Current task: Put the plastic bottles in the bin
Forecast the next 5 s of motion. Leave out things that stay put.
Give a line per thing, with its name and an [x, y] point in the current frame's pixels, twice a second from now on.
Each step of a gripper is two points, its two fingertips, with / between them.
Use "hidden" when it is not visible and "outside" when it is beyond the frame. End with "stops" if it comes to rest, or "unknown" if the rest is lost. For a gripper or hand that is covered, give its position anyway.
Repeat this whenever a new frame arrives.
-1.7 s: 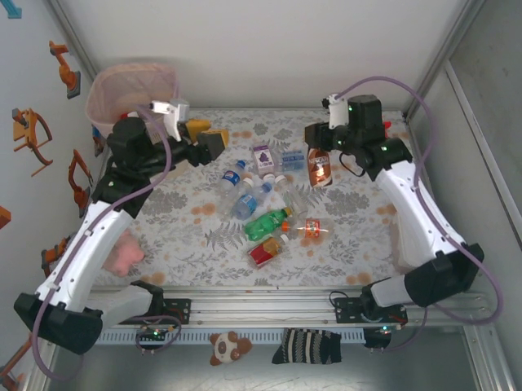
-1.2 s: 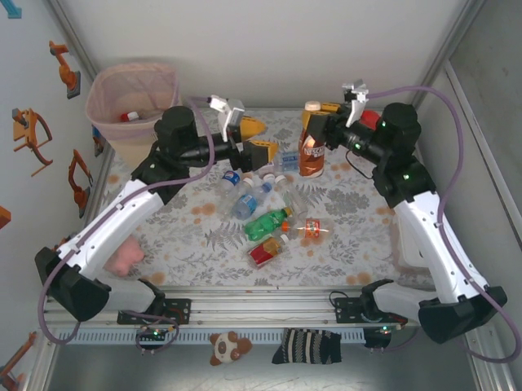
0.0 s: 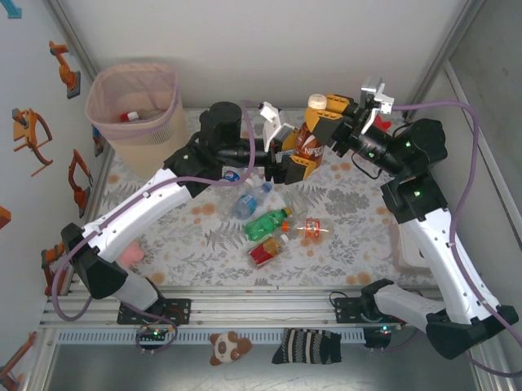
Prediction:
brown-label coffee bottle: [308, 137] [274, 116] [240, 96] [202, 80] [151, 83] [111, 85] hidden hidden hidden hidden hidden
robot's left gripper: [309, 143]/[313, 167] [310, 144]/[314, 164] [281, 124]/[291, 139] [198, 94]/[213, 94] [142, 82]/[155, 69] [133, 93]/[139, 76] [137, 115]/[138, 99] [141, 121]/[141, 105] [142, 123]/[142, 100] [136, 106]/[136, 82] [132, 87]/[142, 67]
robot's right gripper: [308, 110]/[314, 102] [309, 112]/[320, 99] [318, 118]/[334, 101] [319, 117]/[336, 102] [319, 118]/[336, 103] [320, 121]/[337, 106] [318, 126]/[337, 110] [317, 127]/[337, 111] [318, 128]/[337, 112] [317, 128]/[337, 117] [315, 131]/[337, 125]

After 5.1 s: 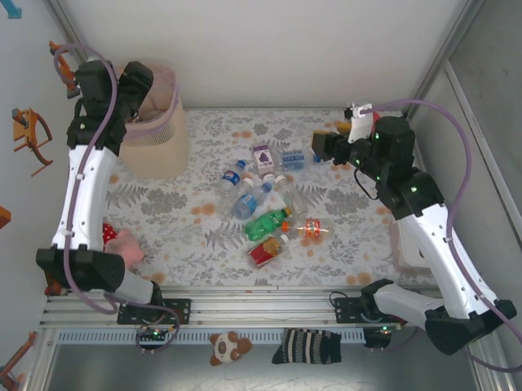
clear water bottle with pale blue label: [294, 160] [294, 160] [294, 160] [294, 160] [294, 160] [295, 160] [298, 158] [305, 153] [309, 150] [300, 151] [292, 155]
robot's left gripper: [132, 89]/[144, 71] [149, 111]/[169, 106] [164, 146]/[184, 146] [170, 162]/[189, 163] [169, 159]/[188, 162] [169, 159]/[188, 162] [170, 159]/[189, 162] [175, 158]/[194, 163] [191, 148]/[208, 154] [248, 135]/[262, 145] [282, 141]/[289, 152]
robot's right gripper: [315, 133]/[336, 128] [312, 143]/[334, 141] [314, 149]/[333, 157] [319, 144]/[328, 158] [318, 146]/[323, 161] [315, 148]/[317, 160] [315, 149]/[317, 157] [321, 144]/[323, 150] [330, 124]/[335, 129] [311, 118]/[316, 121] [296, 123]/[301, 124]

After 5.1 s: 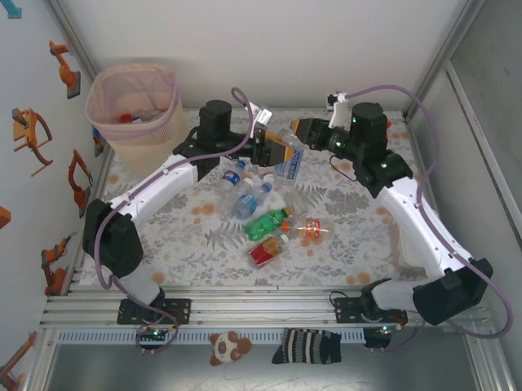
clear water bottle with pale blue label: [290, 156] [285, 151] [281, 146] [276, 141] [210, 110] [172, 100] [152, 104] [132, 108] hidden hidden hidden
robot's left gripper: [286, 145]/[292, 156] [290, 156]/[294, 165] [290, 156]/[294, 165] [274, 142]/[281, 151] [212, 113]/[224, 118] [138, 79]/[157, 80] [110, 75]/[130, 78] [106, 98]/[125, 102] [115, 121]/[134, 124] [119, 122]/[142, 124] [113, 105]/[139, 105]
robot's right gripper: [295, 124]/[300, 124] [293, 126]/[299, 127] [292, 126]/[303, 126] [302, 126]/[317, 126] [306, 129]/[321, 129] [305, 129]/[321, 129] [305, 129]/[321, 129] [303, 132]/[319, 132] [302, 135]/[317, 135] stops

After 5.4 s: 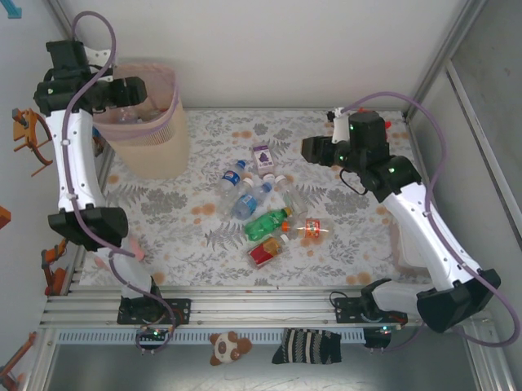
clear Pepsi bottle with dark blue label: [230, 178] [230, 178] [230, 178] [230, 178] [230, 178] [228, 179] [227, 180] [224, 176] [220, 165] [199, 137] [173, 109]
robot's left gripper: [118, 93]/[143, 91] [153, 115]/[175, 114] [199, 145]/[220, 149] [215, 163]/[233, 168] [225, 160]/[242, 166] [226, 169]/[242, 175] [226, 173]/[242, 178] [226, 173]/[239, 178] [223, 155]/[236, 160] [215, 120]/[231, 126] [177, 90]/[195, 95]
robot's right gripper: [304, 144]/[320, 143] [303, 153]/[319, 152] [303, 156]/[319, 155] [307, 157]/[323, 156] [307, 159]/[323, 159] [308, 161]/[325, 160] [310, 163]/[326, 162] stops

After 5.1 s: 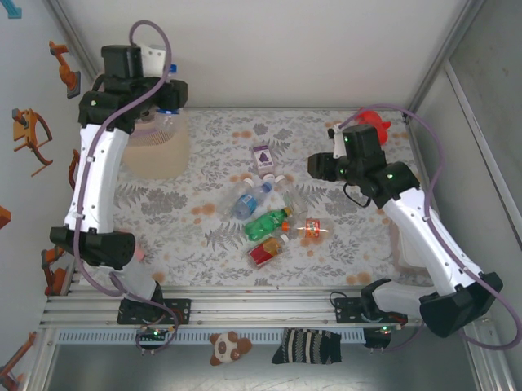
clear Pepsi bottle with dark blue label: [168, 103] [118, 84] [123, 96] hidden hidden [141, 118] stops
robot's left gripper: [163, 85]/[183, 89] [106, 62]/[129, 65] [115, 80]/[135, 82] [133, 105]/[150, 107] [137, 118]/[157, 120] [133, 106]/[156, 108] [129, 94]/[153, 95] [140, 116]/[162, 114] [158, 131]/[177, 127] [166, 133]/[184, 130] [167, 132]/[185, 129]
robot's right gripper: [311, 163]/[328, 162] [309, 161]/[326, 160] [309, 161]/[326, 160] [310, 161]/[326, 161] [310, 161]/[326, 160] [307, 156]/[323, 155] [287, 146]/[303, 144] [267, 153]/[284, 149] [257, 162]/[277, 158] [255, 166]/[273, 162] [257, 162]/[272, 158]

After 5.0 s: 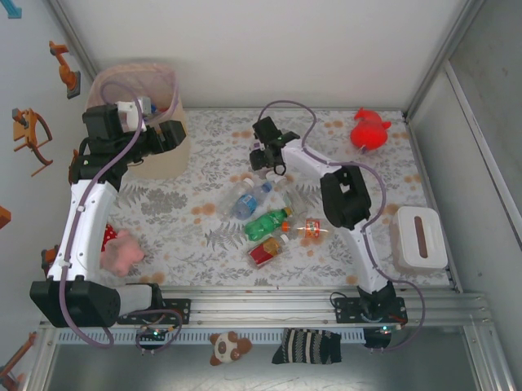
clear bottle with purple grape label: [264, 160] [267, 146] [263, 164] [260, 181] [262, 185] [265, 189] [265, 191] [255, 175] [216, 129] [151, 77] [146, 83]
robot's left gripper: [166, 132]/[184, 129] [174, 131]/[191, 130] [206, 131]/[221, 138] [243, 164]/[253, 181] [254, 177]/[262, 194] [260, 185]/[265, 197] [260, 186]/[263, 195] [253, 176]/[257, 185] [205, 132]/[214, 137] [147, 84]/[157, 84] [140, 87]/[149, 85]
robot's right gripper: [257, 162]/[272, 158] [261, 147]/[275, 135] [269, 174]/[269, 152] [273, 190]/[263, 173] [274, 192]/[263, 177] [274, 192]/[263, 178] [280, 196]/[264, 175] [286, 203]/[282, 175] [282, 196]/[300, 168] [279, 182]/[304, 161] [280, 184]/[305, 163]

